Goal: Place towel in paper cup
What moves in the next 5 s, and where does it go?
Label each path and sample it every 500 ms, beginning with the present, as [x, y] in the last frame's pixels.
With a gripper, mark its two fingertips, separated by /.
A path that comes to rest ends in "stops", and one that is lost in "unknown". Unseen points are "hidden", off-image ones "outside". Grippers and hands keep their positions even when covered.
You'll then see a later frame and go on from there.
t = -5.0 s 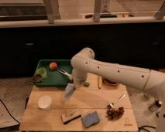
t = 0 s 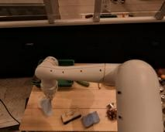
grey-blue towel: [46, 107] [45, 108] [44, 108] [43, 109] [42, 110] [41, 111] [41, 111] [42, 111] [41, 111] [42, 108] [42, 107]
robot's right gripper: [50, 100]/[49, 99] [48, 102]/[47, 101] [47, 103]/[46, 102] [45, 104]/[44, 103] [44, 104]/[43, 103] [44, 104]/[43, 104] [44, 104]/[43, 104] [44, 104]/[43, 104] [43, 104]/[42, 104] [44, 102]/[42, 101] [47, 100]/[40, 98]

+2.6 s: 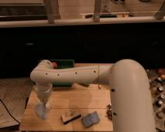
grey-blue towel: [41, 111] [42, 111] [42, 111] [41, 110] [42, 108] [42, 106] [44, 106] [46, 106] [47, 107] stops
robot's right gripper: [44, 104]/[43, 104] [44, 104]/[43, 104] [44, 104]/[43, 104] [43, 103]/[42, 103] [44, 101]/[43, 100] [48, 100]/[39, 98] [54, 100]/[34, 95] stops

